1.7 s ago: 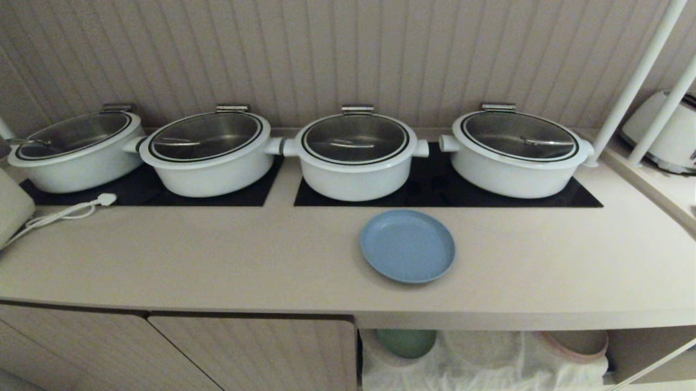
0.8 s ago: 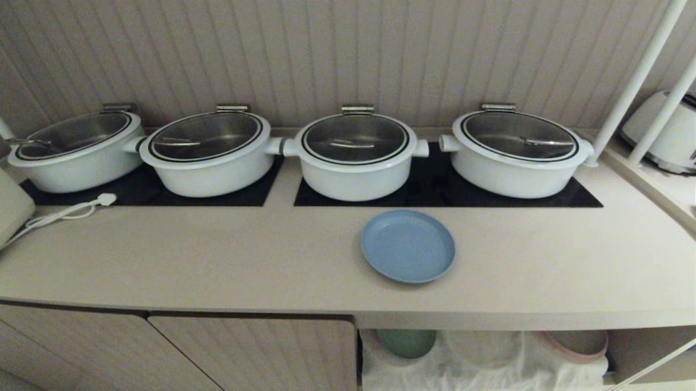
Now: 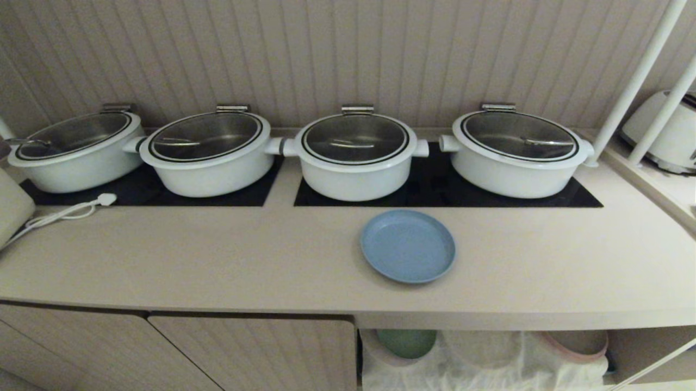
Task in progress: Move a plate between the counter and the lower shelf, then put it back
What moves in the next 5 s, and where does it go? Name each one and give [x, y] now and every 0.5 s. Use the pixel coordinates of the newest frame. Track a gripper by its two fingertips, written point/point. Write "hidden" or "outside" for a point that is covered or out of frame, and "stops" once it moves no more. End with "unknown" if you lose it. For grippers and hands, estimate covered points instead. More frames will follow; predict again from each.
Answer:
robot's right gripper: outside outside outside outside outside outside outside outside [651, 262]/[654, 261] [561, 244]/[563, 244] [498, 243]/[500, 243]

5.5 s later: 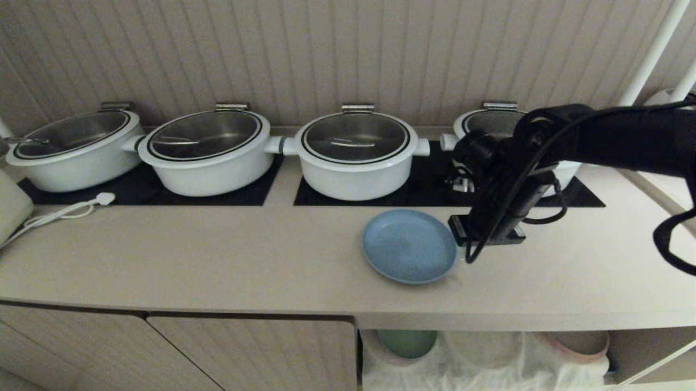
blue plate: [408, 247] [408, 247] [408, 247] [408, 247] [408, 247] [408, 247] [408, 247] [408, 247] [408, 250] [409, 262] [414, 263]
robot's right gripper: [465, 256]/[467, 256] [455, 255]/[456, 255] [448, 247]/[467, 247] [440, 243]/[476, 243] [434, 246]/[475, 246] [430, 250]/[474, 250] [431, 254]/[474, 252] [431, 255]/[474, 252] [443, 253]/[461, 252] [452, 252]/[454, 252] [458, 254]/[460, 254]

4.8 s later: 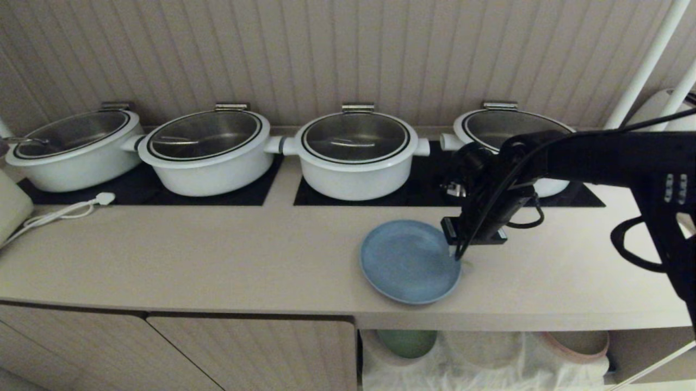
blue plate: [411, 262] [420, 265] [435, 270] [468, 280] [493, 308] [526, 349] [546, 375] [546, 382] [547, 384] [550, 386] [552, 388]
robot's right gripper: [454, 253]/[456, 253] [465, 253]/[467, 253] [486, 260]/[488, 260] [525, 266]/[527, 266] [556, 301]/[559, 301] [603, 352]/[606, 352] outside outside outside outside outside

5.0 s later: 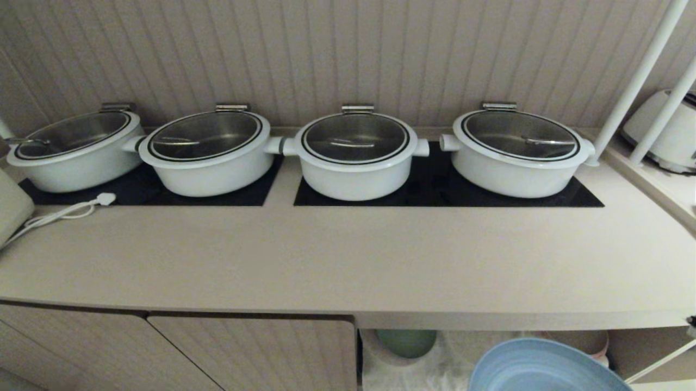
blue plate: [552, 388] [554, 389] [555, 389] [556, 390] [557, 390] [558, 390] [560, 390] [565, 390] [573, 390] stops

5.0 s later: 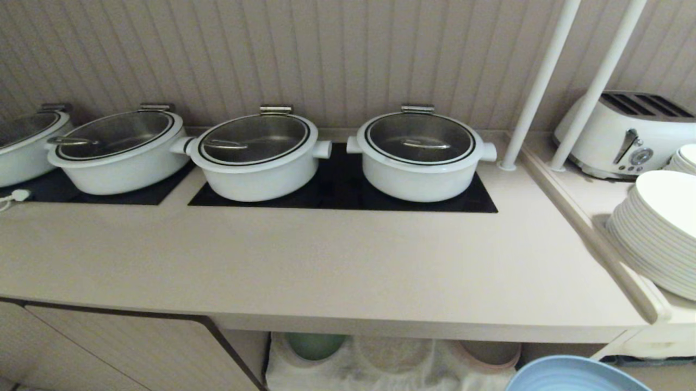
blue plate: [579, 390] [579, 390] [576, 390] [571, 390] [564, 390] stops

